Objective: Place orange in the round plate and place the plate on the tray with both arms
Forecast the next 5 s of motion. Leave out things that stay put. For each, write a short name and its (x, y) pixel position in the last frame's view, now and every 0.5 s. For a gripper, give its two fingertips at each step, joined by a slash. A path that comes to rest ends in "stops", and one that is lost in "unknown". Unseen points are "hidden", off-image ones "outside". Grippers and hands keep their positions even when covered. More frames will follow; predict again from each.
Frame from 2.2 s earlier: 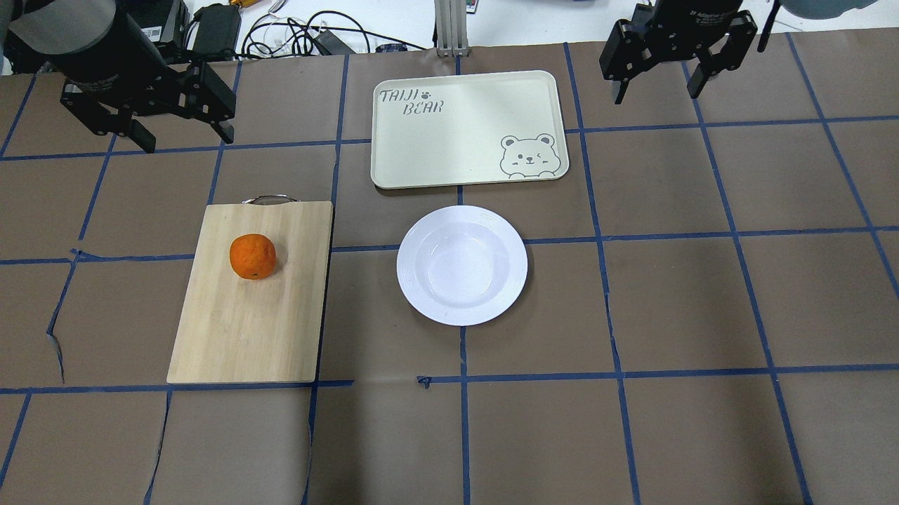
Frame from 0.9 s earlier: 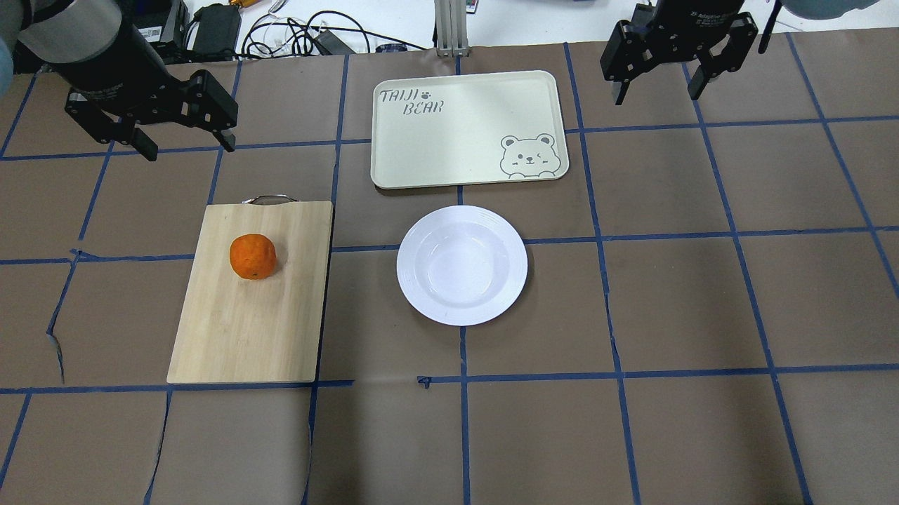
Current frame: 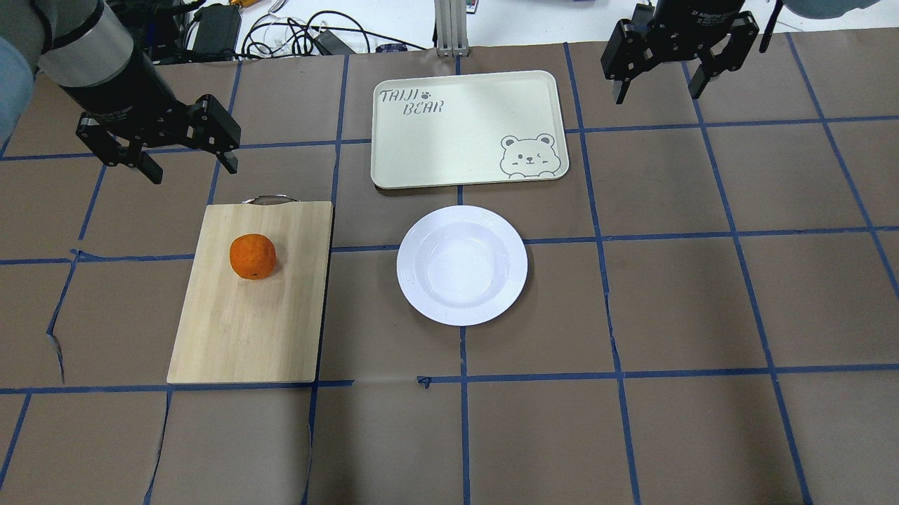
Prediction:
orange: (253, 257) (253, 257) (253, 257) (253, 257) (253, 257) (253, 257) (257, 241) (323, 213) (393, 218) (451, 233) (456, 244)
robot's left gripper: (163, 178)/(232, 168) (166, 182)/(234, 172) (186, 202)/(249, 192) (197, 231)/(253, 219) (216, 247)/(267, 234) (234, 260)/(280, 249) (243, 248)/(279, 238) (306, 214)/(341, 196) (400, 226)/(432, 203) (437, 245)/(468, 221) (437, 232)/(478, 198)
robot's right gripper: (620, 98)/(689, 94) (620, 99)/(689, 95) (620, 99)/(689, 95) (620, 99)/(689, 95) (620, 99)/(690, 95) (620, 99)/(690, 95) (620, 99)/(690, 95) (620, 99)/(690, 96) (620, 99)/(690, 96) (620, 100)/(689, 96) (607, 108)/(674, 107)

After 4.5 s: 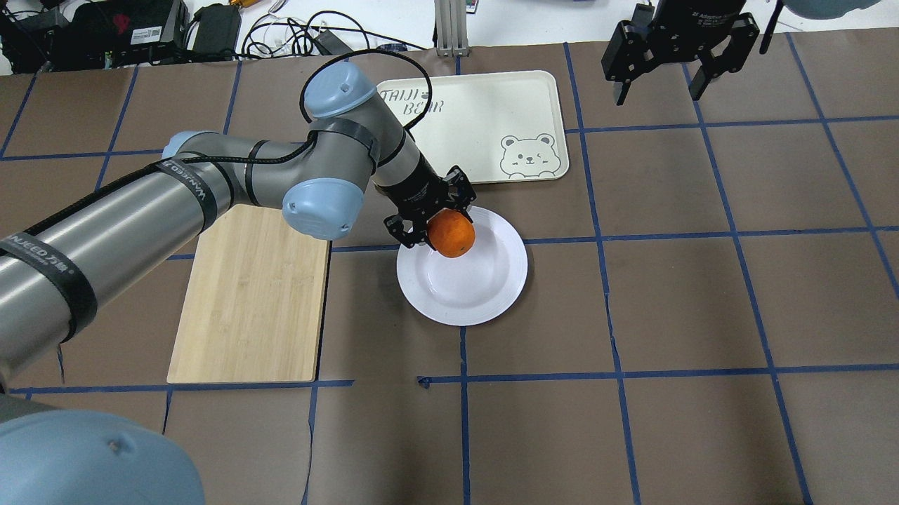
orange: (451, 233) (456, 243) (461, 254) (457, 253) (461, 241) (461, 241) (461, 241) (460, 241) (457, 241) (454, 240) (449, 217)
round white plate: (462, 265) (462, 265) (462, 265) (462, 265) (462, 265) (462, 265) (462, 265) (461, 265) (459, 264) (457, 264) (452, 240)
robot's left gripper: (436, 245)/(467, 221) (439, 234)/(478, 200) (358, 186)/(406, 162) (235, 141)/(294, 121) (174, 145)/(240, 127) (150, 151)/(220, 139) (149, 159)/(220, 149) (148, 160)/(218, 150) (147, 159)/(218, 149) (147, 164)/(219, 157) (146, 166)/(217, 163)
robot's right gripper: (620, 100)/(689, 96) (609, 107)/(676, 105) (574, 130)/(634, 136) (534, 192)/(584, 202) (512, 239)/(556, 251) (494, 248)/(537, 261) (483, 254)/(526, 266) (480, 262)/(519, 274) (479, 272)/(508, 280) (488, 273)/(496, 275) (487, 255)/(492, 257)

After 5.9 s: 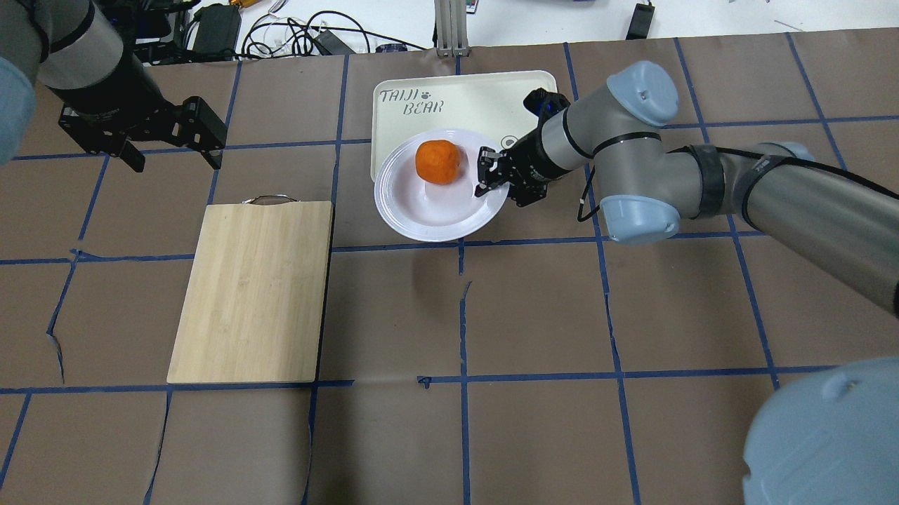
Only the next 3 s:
orange: (438, 161) (437, 123) (442, 111) (450, 114) stops
round white plate: (441, 185) (446, 138) (453, 121) (460, 123) (467, 125) stops
robot's right gripper: (478, 193)/(481, 195) (480, 125)/(483, 127) (484, 128)/(487, 129) (503, 122)/(513, 129) (539, 94)/(581, 107) (569, 86)/(630, 93) (596, 98)/(669, 96)

